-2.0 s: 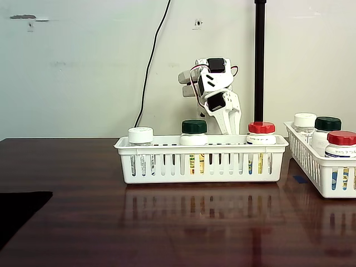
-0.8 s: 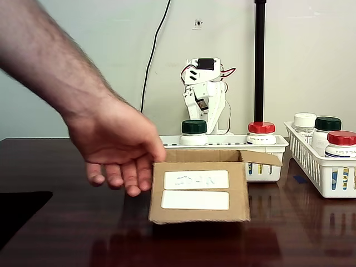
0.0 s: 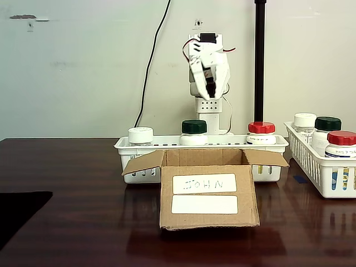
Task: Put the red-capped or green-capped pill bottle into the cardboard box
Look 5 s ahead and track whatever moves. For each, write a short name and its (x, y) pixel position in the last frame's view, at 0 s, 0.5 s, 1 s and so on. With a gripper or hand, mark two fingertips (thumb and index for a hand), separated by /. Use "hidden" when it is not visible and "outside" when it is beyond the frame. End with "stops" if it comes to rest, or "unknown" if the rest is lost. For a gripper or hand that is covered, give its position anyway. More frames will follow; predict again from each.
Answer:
red-capped pill bottle: (342, 161) (342, 161) (342, 161) (342, 158) (314, 125) (200, 124) (204, 174) stops
white robot gripper: (208, 100)/(217, 98) (194, 93)/(221, 87) (183, 105)/(211, 98) (185, 109)/(213, 101) (187, 114)/(215, 105) (183, 114)/(212, 107) (172, 117)/(200, 112) (176, 125)/(204, 119) (180, 133)/(208, 126) stops
human hand: outside outside (160, 31)/(123, 71) (280, 103)/(268, 105) (319, 114)/(327, 97) (197, 112)/(215, 100) (206, 170)/(227, 156) outside outside outside outside

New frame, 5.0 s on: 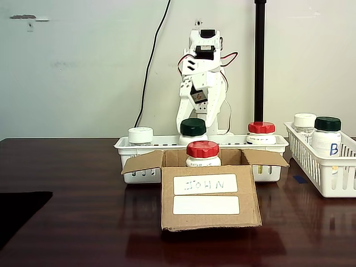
cardboard box labeled JOHN: (209, 189) (209, 189) (209, 189) (209, 189) (210, 189) (211, 189) (211, 189) (211, 189) (211, 189) (144, 184) (76, 179)
green-capped pill bottle: (194, 146) (199, 112) (210, 104) (218, 126) (221, 160) (229, 164) (229, 164) (229, 164) (229, 164) hidden hidden
white robot gripper: (180, 132)/(207, 127) (186, 97)/(215, 93) (198, 87)/(231, 85) (207, 107)/(243, 106) (214, 100)/(256, 101) (220, 85)/(248, 83) (222, 103)/(244, 102) (225, 122)/(241, 121) (228, 141)/(238, 140) (230, 142)/(238, 141) (231, 144)/(238, 142)

